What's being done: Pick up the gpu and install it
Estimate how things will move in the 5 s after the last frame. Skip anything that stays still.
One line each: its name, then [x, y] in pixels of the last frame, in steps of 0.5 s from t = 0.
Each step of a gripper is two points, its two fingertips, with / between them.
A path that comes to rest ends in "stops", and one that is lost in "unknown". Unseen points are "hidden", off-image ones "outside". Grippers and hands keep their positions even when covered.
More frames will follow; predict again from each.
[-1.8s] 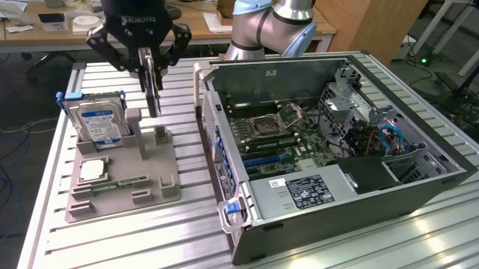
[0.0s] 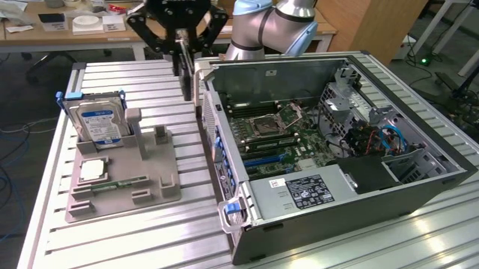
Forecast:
graphics card: [185, 66] [198, 66] [212, 66] [226, 66] [240, 65] [255, 65] [268, 64] [280, 64] [290, 64] [297, 64] [305, 64]
gripper: [188, 73]/[176, 74] [202, 73]/[191, 74] [216, 72]/[205, 74] [228, 72]/[218, 73] [241, 72]/[231, 73] [253, 72]/[243, 73] [265, 72]/[255, 73] [277, 72]/[267, 73] [287, 72]/[278, 73] [298, 71]/[289, 72] [305, 72]/[296, 73]

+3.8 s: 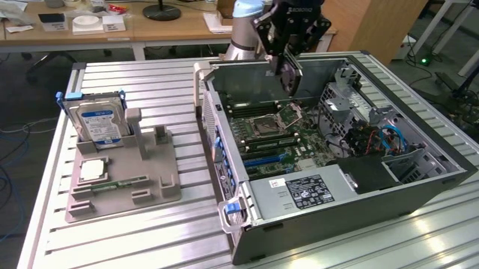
graphics card: [287, 64] [294, 64] [302, 64] [310, 64] stops
gripper: [283, 72]/[274, 73] [294, 71]/[285, 72] [303, 71]/[294, 72] [310, 72]/[301, 73] stops

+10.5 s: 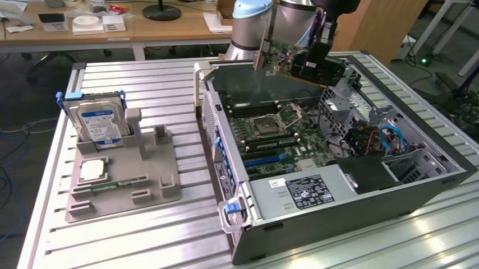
graphics card: [299, 63] [299, 64] [298, 64] [298, 64] [297, 64] [297, 65] [297, 66] [296, 69] [295, 73] [294, 77] [293, 80]
gripper: [306, 71]/[305, 76] [305, 71]/[305, 76] [305, 71]/[306, 76] [304, 71]/[306, 76] [304, 71]/[306, 77] [304, 71]/[307, 77] [305, 72]/[308, 78] [303, 75]/[307, 81] [302, 79]/[306, 85] [301, 83]/[305, 88] [300, 85]/[303, 91]

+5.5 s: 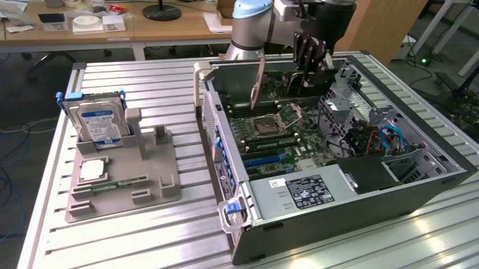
graphics card: [292, 84] [290, 88] [286, 92] [284, 96] [283, 100] [282, 104] [282, 108] [281, 112] [280, 116] [278, 120] [276, 123]
gripper: [298, 89]/[301, 94] [296, 91]/[300, 97] [290, 95]/[294, 101] [290, 98]/[293, 103] [290, 101]/[294, 107] [290, 105]/[294, 111] [287, 109]/[291, 115] [288, 114]/[291, 120] [285, 117]/[288, 124] [285, 121]/[288, 128] [283, 124]/[286, 131]

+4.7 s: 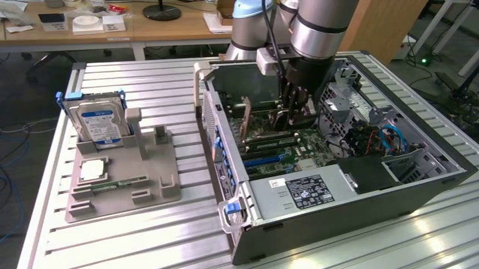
graphics card: [278, 122] [275, 124] [274, 126] [274, 129] [275, 132] [274, 134] [274, 137] [273, 139] stops
gripper: [285, 122]/[288, 129] [281, 125]/[284, 132] [280, 127]/[283, 134] [281, 131]/[284, 137] [282, 134]/[285, 141] [280, 137]/[283, 144] [279, 140]/[281, 146] [278, 141]/[280, 148] stops

